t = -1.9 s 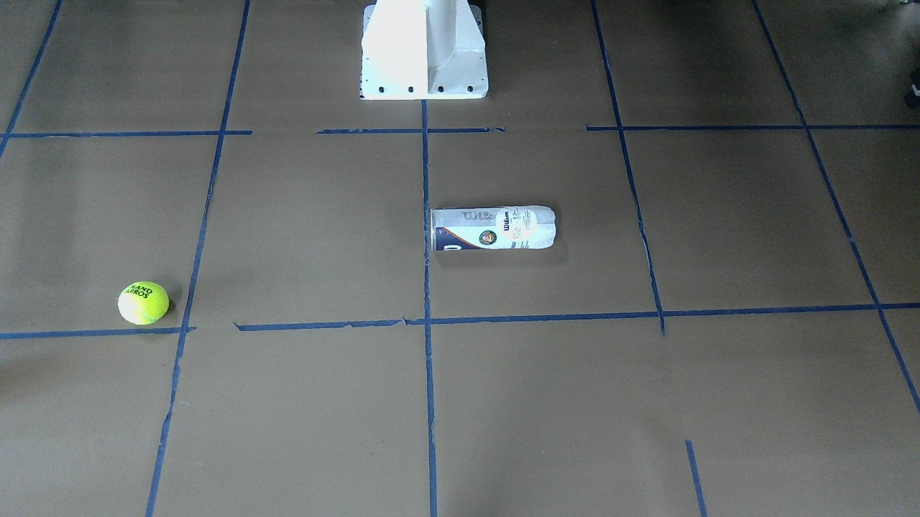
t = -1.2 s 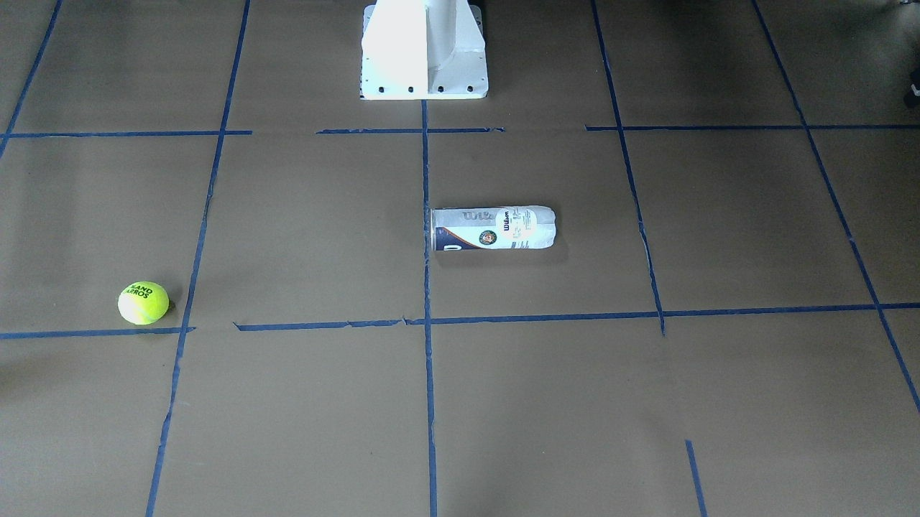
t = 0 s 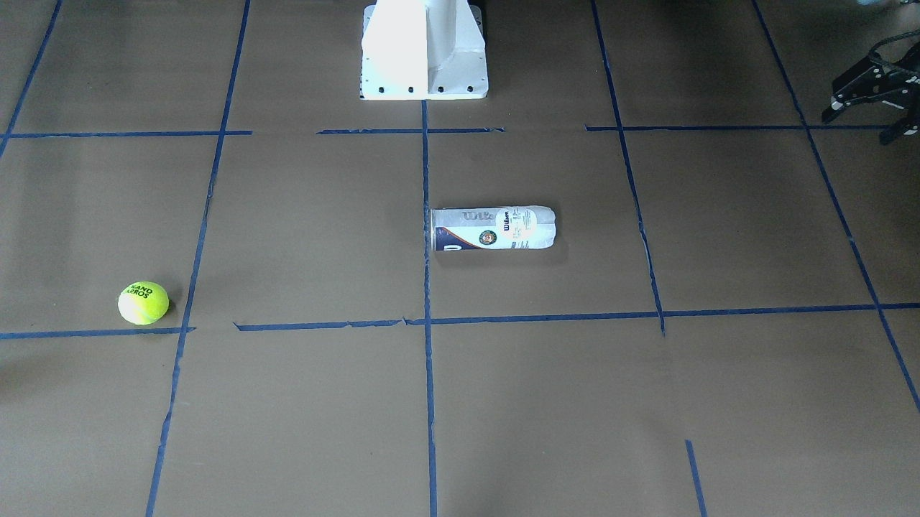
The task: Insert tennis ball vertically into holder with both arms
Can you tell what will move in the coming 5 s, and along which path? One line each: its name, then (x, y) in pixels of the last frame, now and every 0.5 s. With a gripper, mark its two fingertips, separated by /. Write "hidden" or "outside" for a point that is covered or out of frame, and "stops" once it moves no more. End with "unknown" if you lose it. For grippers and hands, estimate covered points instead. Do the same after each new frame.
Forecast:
robot's left gripper: (878, 139)/(824, 119) (746, 182)/(695, 146) (598, 184)/(563, 145) (502, 188)/(482, 151) (459, 222)/(450, 185) (447, 234)/(442, 196) (448, 239)/(444, 202) (445, 245)/(442, 209) (448, 250)/(445, 214) (454, 252)/(450, 216) (456, 255)/(453, 221)

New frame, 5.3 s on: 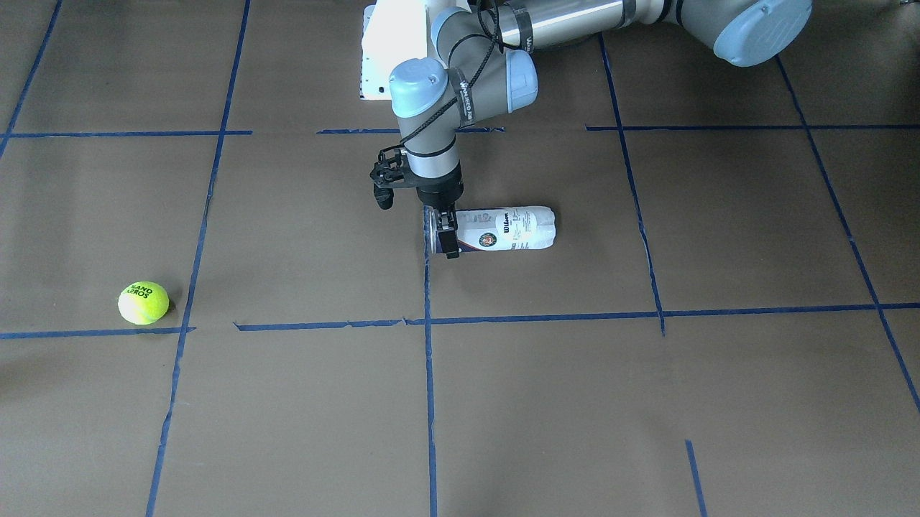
white tennis ball can: (493, 230) (478, 226) (441, 210) (410, 193) (403, 187) (412, 187) (421, 187) (430, 188) stops
robot's left gripper: (454, 256)/(451, 226) (447, 257)/(443, 229) (405, 235)/(394, 208) (385, 213)/(356, 182) (403, 203)/(367, 169) (415, 200)/(381, 167) (427, 199)/(393, 169) (434, 198)/(402, 169) stops
robot's right gripper: outside outside outside outside outside (2, 243)/outside (64, 265)/(0, 283) (131, 271)/(70, 286) (162, 277)/(102, 290) (172, 283)/(114, 294) (176, 300)/(117, 311)

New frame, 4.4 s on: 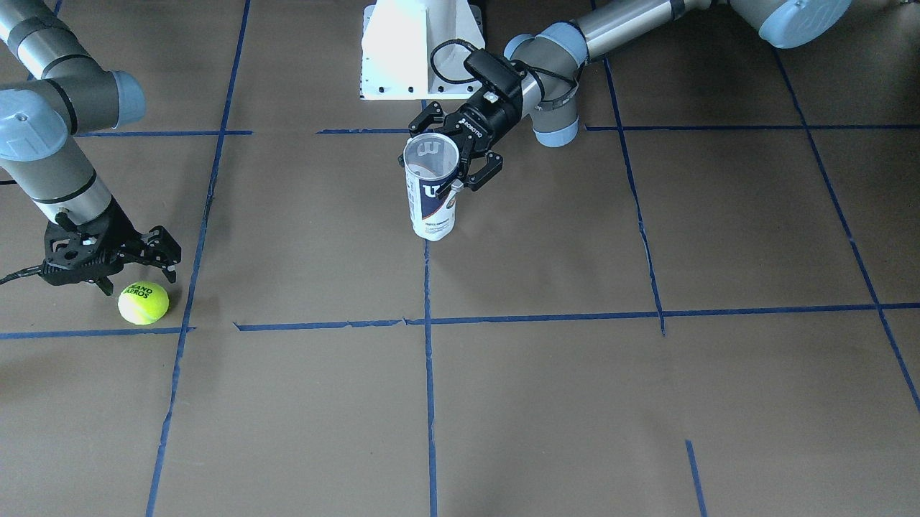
yellow tennis ball: (144, 303) (144, 303) (144, 303) (183, 275) (224, 245) (281, 200) (347, 147) (382, 126) (402, 117) (408, 118) (415, 120)
robot's right gripper: (172, 280)/(114, 292) (175, 299)/(117, 310) (174, 304)/(118, 313) (171, 306)/(128, 314) (206, 284)/(163, 294) (309, 203)/(265, 212) (391, 136)/(349, 148) (419, 122)/(378, 133) (430, 118)/(390, 130) (437, 118)/(397, 129) (439, 123)/(399, 134)

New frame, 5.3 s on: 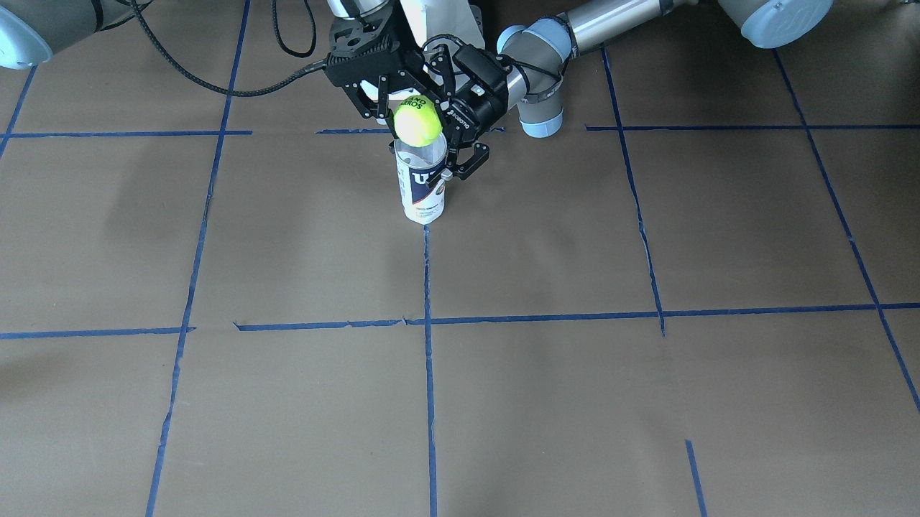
robot's right gripper: (443, 125)/(402, 135) (448, 122)/(397, 135) (414, 146)/(358, 158) (321, 203)/(259, 212) (242, 263)/(176, 268) (119, 329)/(46, 335) (19, 385)/outside outside outside outside outside

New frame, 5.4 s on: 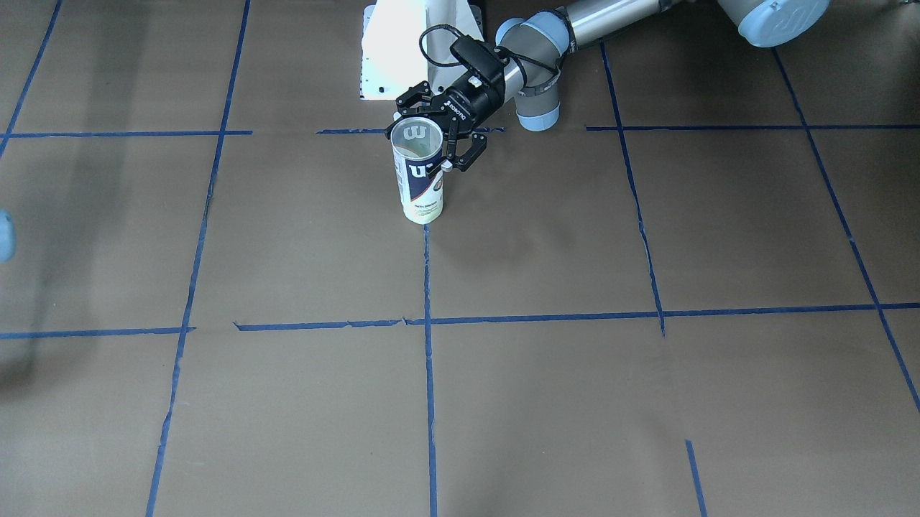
yellow tennis ball: hidden hidden hidden (132, 263) (248, 200) (365, 138) (414, 121) (413, 138) hidden hidden hidden
robot's left gripper: (425, 175)/(387, 138) (426, 175)/(388, 139) (426, 175)/(388, 139) (426, 175)/(388, 139) (426, 175)/(388, 139) (426, 175)/(388, 139) (426, 175)/(388, 139) (426, 176)/(389, 139) (426, 174)/(388, 138) (421, 156)/(382, 116) (420, 141)/(380, 98)
robot's right gripper: outside outside (13, 369)/outside (187, 250)/(142, 259) (345, 154)/(306, 160) (425, 115)/(386, 121) (443, 114)/(404, 121) (443, 115)/(398, 122) (447, 112)/(390, 121) (447, 112)/(390, 121) (431, 122)/(372, 130)

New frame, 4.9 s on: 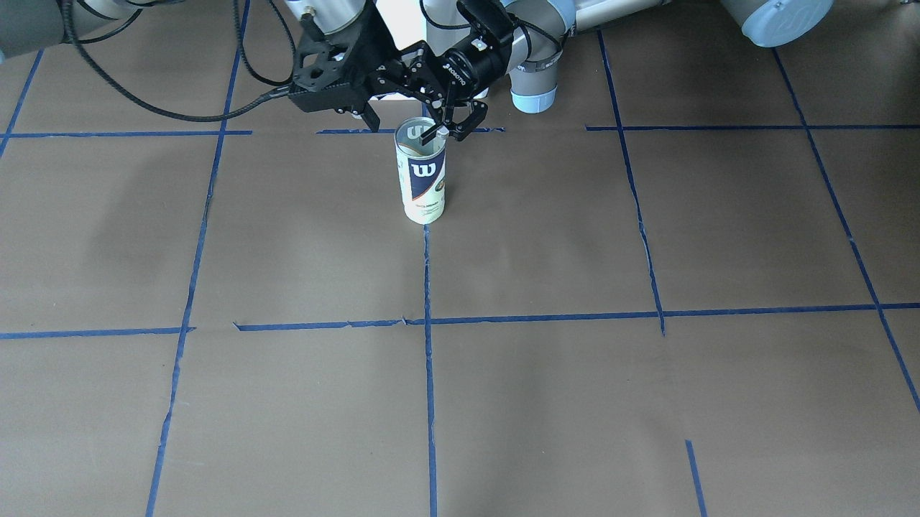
robot's left gripper: (419, 140)/(379, 98) (426, 137)/(385, 95) (470, 176)/(422, 137) (545, 242)/(485, 207) (626, 302)/(560, 279) (718, 340)/(652, 319) (814, 337)/(747, 316) (914, 307)/(845, 290) outside outside outside
robot's right gripper: (437, 119)/(379, 127) (356, 155)/(296, 158) (205, 223)/(144, 220) (142, 267)/(75, 264) (74, 284)/(1, 288) (11, 270)/outside outside outside outside outside outside

